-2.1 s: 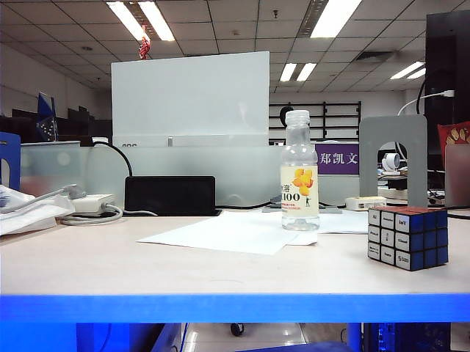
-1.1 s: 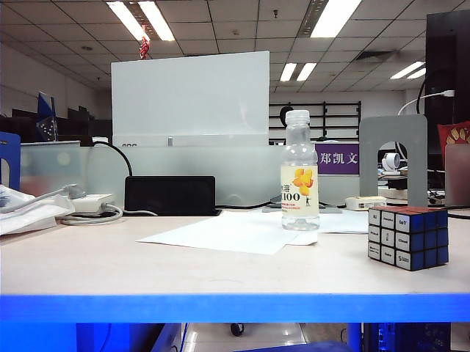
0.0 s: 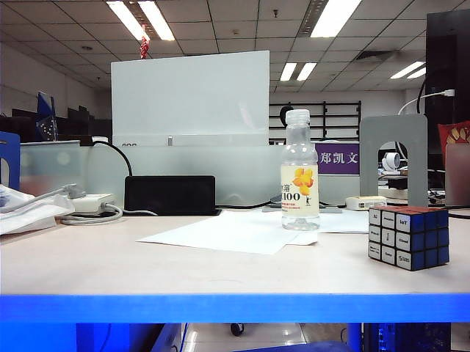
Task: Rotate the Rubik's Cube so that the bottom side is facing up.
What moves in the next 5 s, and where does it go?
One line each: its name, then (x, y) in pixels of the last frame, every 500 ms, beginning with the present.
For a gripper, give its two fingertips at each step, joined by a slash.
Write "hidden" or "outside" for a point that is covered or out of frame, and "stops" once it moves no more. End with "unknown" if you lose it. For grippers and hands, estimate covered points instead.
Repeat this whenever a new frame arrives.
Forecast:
robot's left gripper: outside (24, 94)/(24, 94) (80, 113)/(83, 110) (165, 101)/(168, 98) (173, 103)/(185, 86) (176, 114)/(188, 95) (182, 127)/(194, 107) (193, 102)/(204, 81) (193, 103)/(204, 83) (193, 114)/(205, 95) (193, 116)/(205, 96)
robot's right gripper: outside outside outside outside outside (446, 130)/outside (419, 144)/outside (394, 160)/(453, 178) (383, 187)/(441, 201) (384, 208)/(441, 216) (371, 217)/(426, 224)

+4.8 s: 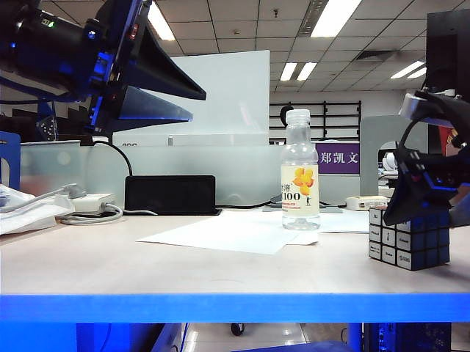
Rubik's Cube: (408, 237) (408, 237) (406, 237) (402, 238) (395, 237) (366, 203) (334, 156) (316, 119) (308, 95) (304, 77) (289, 58)
robot's left gripper: (193, 116)/(205, 96) (193, 116)/(205, 97) (193, 120)/(204, 101) (192, 122)/(204, 103) (192, 122)/(204, 103) (192, 122)/(204, 103) (198, 138)/(210, 120) (210, 81)/(219, 60) (213, 80)/(221, 57) (218, 83)/(227, 42) (232, 70)/outside
robot's right gripper: (378, 220)/(433, 227) (367, 227)/(421, 234) (355, 225)/(405, 231) (361, 233)/(405, 238) (360, 232)/(395, 237) (333, 198)/(364, 208) (303, 135)/(328, 157) (292, 97)/(311, 128) (290, 65)/(304, 103) (290, 39)/(299, 82) (283, 22)/(290, 68)

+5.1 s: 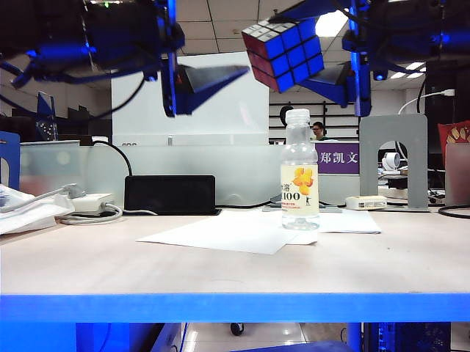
Rubik's Cube: (283, 54) (283, 16) (270, 4) (263, 0) (261, 0) (260, 2) (260, 12) (229, 36) (211, 59) (209, 87) (185, 121)
robot's left gripper: (250, 70)/outside (253, 53)/outside (255, 36)/outside (267, 27)/outside (273, 12)/outside (270, 21)/outside (264, 37)/outside (242, 43)/outside (211, 82)/(213, 38) (208, 106)/(211, 63) (178, 139)/(191, 111)
robot's right gripper: (271, 15)/(278, 63) outside/(276, 24) outside/(253, 6) outside/(252, 3) outside outside/(248, 10) outside/(259, 31) outside/(292, 65) (288, 4)/(295, 75) stops

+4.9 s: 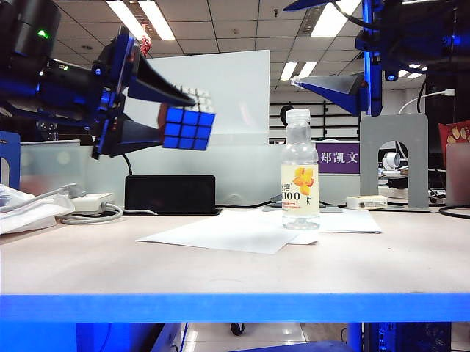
Rubik's Cube: (187, 119) (177, 131) (181, 133) (193, 133) (217, 122) (227, 154) (220, 167) (217, 176) (225, 183) (206, 203) (195, 218)
robot's left gripper: (183, 138)/(195, 108) (160, 156)/(180, 136) (170, 146)/(193, 126) (186, 136)/(214, 122) (202, 126)/(234, 112) (214, 158)/(247, 146) (218, 167)/(252, 157) (196, 185)/(231, 176) (209, 201)/(244, 194) (184, 208)/(217, 209) (176, 227)/(208, 230)
robot's right gripper: (287, 3)/(294, 75) (286, 3)/(294, 75) (286, 38)/(300, 103) (294, 41)/(309, 105) (293, 38)/(306, 104) (295, 35)/(306, 102) (325, 28)/(334, 94) (325, 25)/(332, 92) stops

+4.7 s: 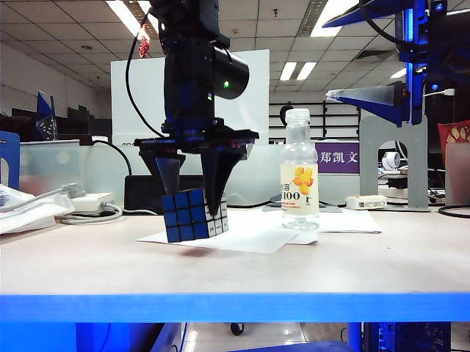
Rubik's Cube: (195, 214) (196, 222) (201, 230) (226, 235) (230, 235) stops
robot's left gripper: (178, 216)/(210, 218) (175, 232)/(208, 235) (185, 235)/(222, 236) (205, 259)/(258, 261) (239, 246)/(291, 241) (255, 164)/(303, 153) (241, 58)/(288, 38) outside outside outside outside
robot's right gripper: (324, 22)/(330, 92) (324, 21)/(329, 91) (324, 21)/(329, 91) (324, 19)/(328, 90) (324, 19)/(328, 90) (324, 19)/(328, 90) (351, 17)/(354, 85) outside/(422, 28) outside outside outside

